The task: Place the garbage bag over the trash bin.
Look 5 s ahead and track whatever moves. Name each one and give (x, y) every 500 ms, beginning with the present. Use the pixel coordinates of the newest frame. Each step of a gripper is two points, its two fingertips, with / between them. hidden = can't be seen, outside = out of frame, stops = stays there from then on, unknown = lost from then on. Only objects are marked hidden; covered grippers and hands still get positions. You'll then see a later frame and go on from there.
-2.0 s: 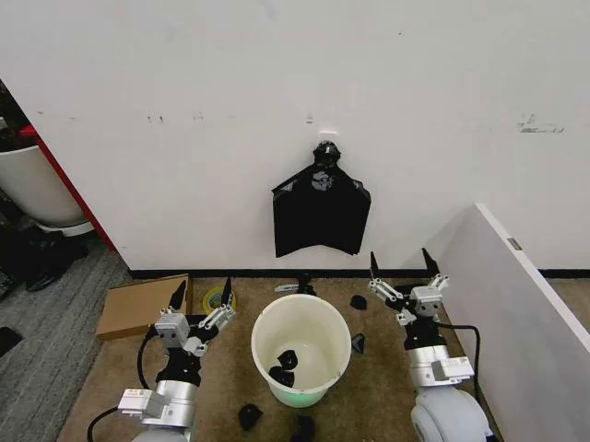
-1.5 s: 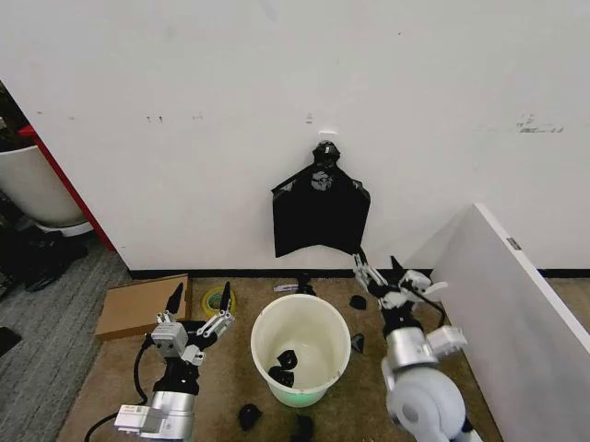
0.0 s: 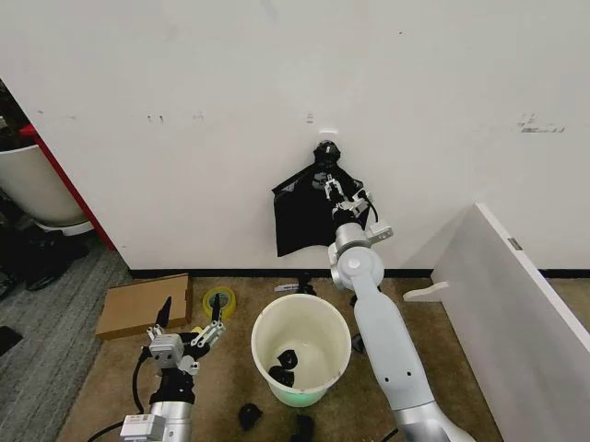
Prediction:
black garbage bag: (322, 206) (322, 207) (320, 214) (318, 224) (308, 247) (294, 276) (280, 296) (270, 309) (263, 316) (255, 318) (237, 311)
robot's left gripper: (172, 298)/(216, 295) (168, 302)/(212, 298) (163, 303)/(207, 297) (166, 303)/(209, 297) (165, 304)/(209, 298) (169, 304)/(211, 299) (194, 295)/(231, 294) (207, 320)/(241, 322) (217, 325)/(232, 325) (216, 315)/(216, 315) (204, 290)/(204, 290)
robot's right gripper: (335, 180)/(329, 170) (331, 181)/(331, 181) (321, 210)/(320, 210) (321, 258)/(321, 258) (306, 291)/(306, 291) (293, 301)/(293, 301) (285, 332)/(285, 332) (280, 341)/(280, 341) (277, 340)/(277, 340) (279, 348)/(278, 349) (285, 383)/(285, 383)

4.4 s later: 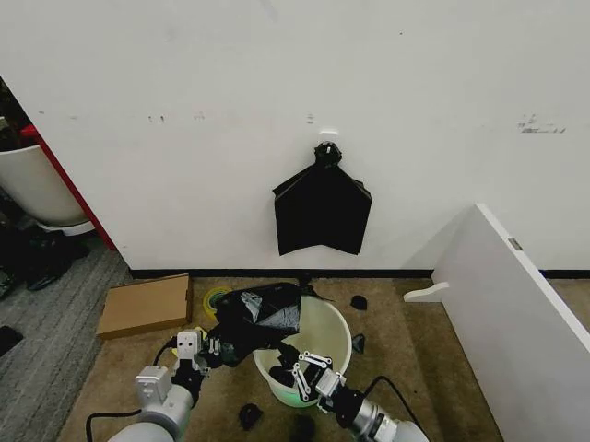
black garbage bag: (259, 319) (237, 314) (240, 299) (246, 302) (247, 300) (245, 297) (254, 305) (267, 320) (277, 315) (286, 299) (295, 283)
robot's left gripper: (222, 323)/(222, 323) (203, 289)/(203, 289) (214, 284)/(215, 284) (223, 279)/(223, 279) (227, 278)/(227, 278) (230, 273)/(231, 273) (241, 283)/(241, 283) (263, 304)/(263, 304) (265, 313)/(265, 313) (267, 314)/(267, 314) (243, 278)/(255, 290)
robot's right gripper: (277, 343)/(277, 343) (284, 383)/(284, 383) (289, 325)/(283, 332) (275, 314)/(251, 338) (292, 305)/(262, 328) (298, 278)/(270, 294) (302, 255)/(273, 289) (288, 270)/(269, 307) (266, 293)/(260, 313) (266, 307)/(266, 307) (308, 252)/(308, 252)

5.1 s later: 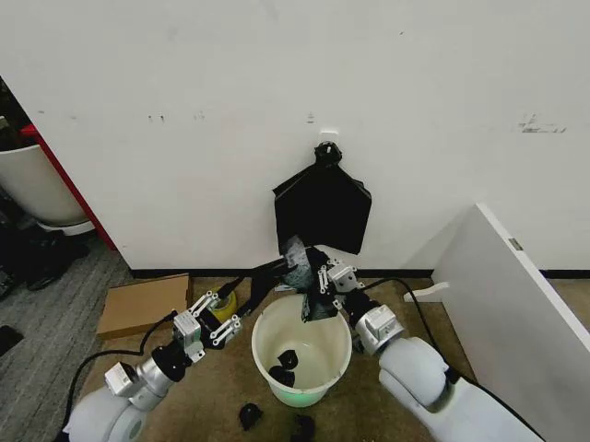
black garbage bag: (297, 280) (288, 286) (278, 291) (270, 293) (266, 289) (266, 288) (266, 286) (267, 283) (269, 276) (271, 269) (268, 275)
robot's left gripper: (241, 279)/(256, 293) (247, 285)/(276, 309) (248, 289)/(276, 300) (265, 293)/(279, 298) (255, 288)/(255, 288) (252, 283)/(252, 283) (249, 277)/(253, 277) (252, 279)/(254, 279) (236, 274)/(236, 274) (209, 268)/(209, 268) (194, 261)/(195, 261)
robot's right gripper: (313, 249)/(313, 250) (314, 254)/(314, 254) (291, 263)/(291, 263) (274, 272)/(273, 273) (289, 263)/(289, 263) (313, 257)/(313, 257) (300, 262)/(300, 262) (289, 269)/(289, 269) (307, 270)/(307, 270) (337, 257)/(337, 257) (346, 246)/(346, 246)

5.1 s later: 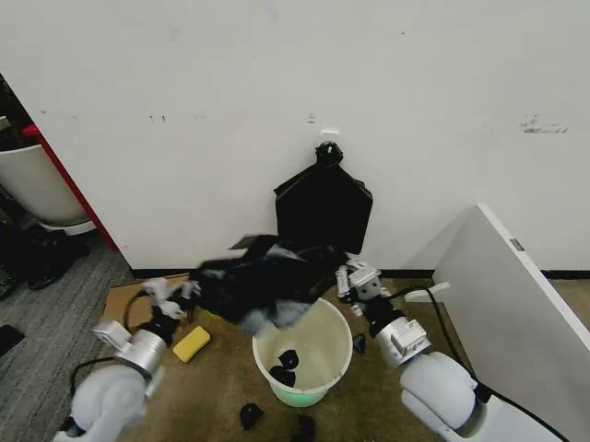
black garbage bag: (266, 281) (285, 297) (295, 296) (289, 279) (304, 285) (357, 263) (341, 272) (315, 275) (329, 278) stops
robot's left gripper: (209, 265)/(209, 265) (226, 294)/(238, 301) (249, 306)/(268, 341) (239, 314)/(257, 349) (233, 297)/(251, 331) (226, 293)/(247, 330) (254, 277)/(279, 313) (285, 289)/(300, 318) (296, 302)/(308, 328) (310, 293)/(329, 328) (328, 295)/(337, 310)
robot's right gripper: (329, 246)/(329, 246) (334, 228)/(333, 228) (338, 215)/(338, 215) (345, 201)/(345, 201) (361, 203)/(361, 203) (366, 200)/(366, 200) (351, 197)/(351, 197) (345, 201)/(344, 201) (356, 204)/(356, 204) stops

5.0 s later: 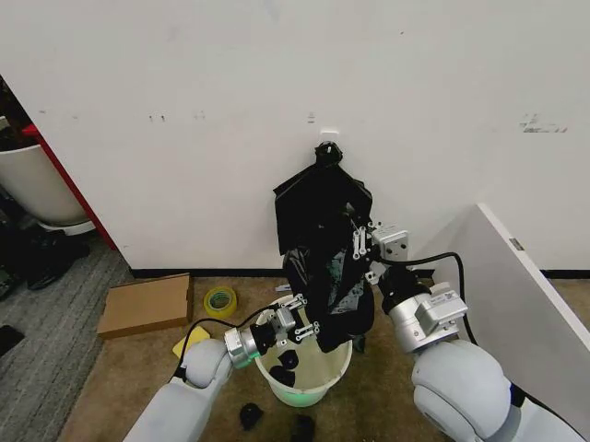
black garbage bag: (331, 280) (325, 278) (305, 279) (301, 270) (298, 296) (277, 290) (262, 273) (257, 268) (262, 263) stops
robot's left gripper: (328, 295)/(337, 310) (314, 295)/(314, 295) (284, 268)/(284, 268) (272, 250)/(272, 250) (265, 246)/(265, 246) (256, 234)/(257, 234) (235, 214)/(235, 214) (232, 208)/(232, 208) (230, 202)/(230, 202) stops
robot's right gripper: (354, 205)/(354, 205) (343, 209)/(343, 209) (344, 210)/(340, 211) (390, 214)/(361, 213) (382, 245)/(339, 244) (349, 278)/(305, 286) (324, 310)/(281, 322) (312, 325)/(274, 330) (294, 334)/(260, 334) (280, 327)/(254, 314) (257, 327)/(238, 313)

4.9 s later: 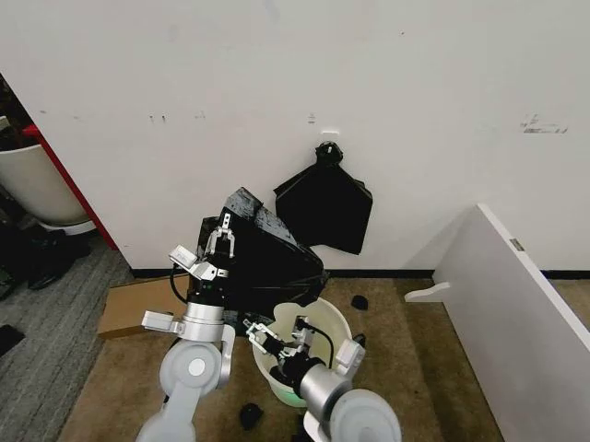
black garbage bag: (259, 261) (257, 259) (266, 255) (286, 257) (306, 259) (318, 260) (331, 262) (326, 282) (317, 302) (320, 315) (322, 320)
robot's left gripper: (229, 200)/(229, 200) (230, 202)/(230, 202) (227, 202)/(228, 202) (228, 231)/(228, 231) (238, 261)/(238, 261) (252, 285)/(252, 285) (259, 285)/(259, 285) (261, 306)/(261, 305) (268, 320)/(268, 320) (277, 341)/(278, 341) (281, 361)/(281, 361)
robot's right gripper: (266, 330)/(243, 315) (248, 319)/(238, 313) (276, 302)/(276, 302) (338, 251)/(338, 251) (363, 251)/(363, 251) (379, 246)/(379, 246) (391, 234)/(391, 234) (394, 256)/(394, 256) (370, 274)/(370, 274) (365, 287)/(365, 287) (372, 284)/(371, 284)

